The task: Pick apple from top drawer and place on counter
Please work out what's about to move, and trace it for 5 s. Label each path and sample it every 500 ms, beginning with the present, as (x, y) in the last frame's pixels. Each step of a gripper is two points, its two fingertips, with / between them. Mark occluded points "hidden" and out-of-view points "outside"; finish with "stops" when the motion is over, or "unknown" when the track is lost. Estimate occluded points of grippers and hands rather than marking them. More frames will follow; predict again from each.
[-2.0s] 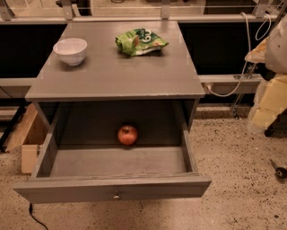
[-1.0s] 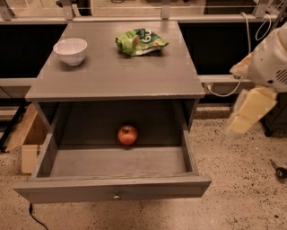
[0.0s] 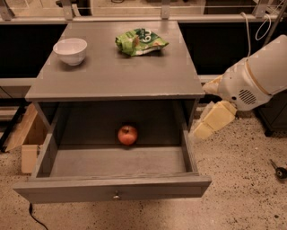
robot gripper: (192, 139)/(204, 88) (180, 151)/(190, 101) (168, 156)/(178, 110) (160, 158)/(171, 114) (155, 155)/(167, 113) (147, 151)/(161, 113) (139, 146)/(156, 112) (128, 148)/(148, 116) (122, 150)/(141, 118) (119, 151)/(136, 120) (119, 148)/(134, 123)

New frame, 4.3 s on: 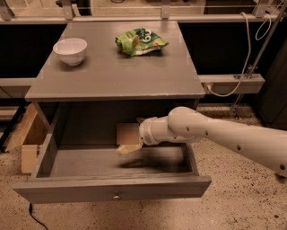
red apple: (127, 135) (127, 136) (127, 137) (132, 137) (150, 136) (162, 132) (167, 123) (169, 112) (174, 86) (166, 74) (160, 67)
robot gripper: (118, 151)/(137, 119) (119, 149)/(135, 122) (120, 147)/(132, 125) (126, 146)/(135, 126) (145, 146)/(152, 123) (157, 144)/(163, 118) (162, 136)/(168, 109) (164, 125)/(170, 97) (168, 98)/(176, 71) (160, 83)/(169, 61) (152, 74)/(163, 55)

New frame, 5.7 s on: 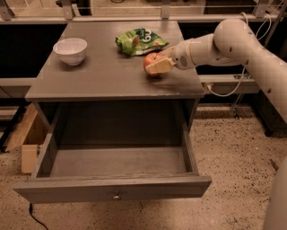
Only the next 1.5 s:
robot gripper: (147, 69)/(158, 53) (146, 67)/(158, 52) (147, 69)/(163, 50) (151, 73)/(170, 48)

